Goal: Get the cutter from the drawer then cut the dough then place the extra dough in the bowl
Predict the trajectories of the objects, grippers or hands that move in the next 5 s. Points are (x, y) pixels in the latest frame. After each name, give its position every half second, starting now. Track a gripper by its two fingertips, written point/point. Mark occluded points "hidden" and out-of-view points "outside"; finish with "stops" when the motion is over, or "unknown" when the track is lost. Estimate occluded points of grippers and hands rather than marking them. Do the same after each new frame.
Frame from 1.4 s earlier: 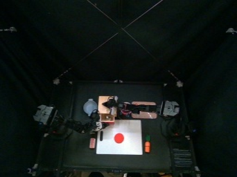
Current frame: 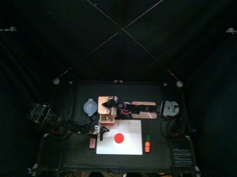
left gripper: (110, 131)/(109, 130) (104, 130)/(104, 125) (100, 123)/(100, 114) (99, 119)/(98, 110) (99, 118)/(98, 110) (99, 118)/(97, 110) (99, 118)/(97, 109) (98, 117)/(97, 109) (98, 115)/(96, 107) (97, 113)/(96, 105) (97, 110)/(95, 102)
right gripper: (102, 104)/(102, 105) (102, 105)/(102, 106) (102, 109)/(102, 110) (106, 115)/(106, 117) (106, 116)/(106, 118) (106, 116)/(106, 119) (106, 117)/(106, 120) (106, 117)/(106, 120) (106, 118)/(106, 119) (105, 117)/(105, 118) (109, 118)/(109, 119)

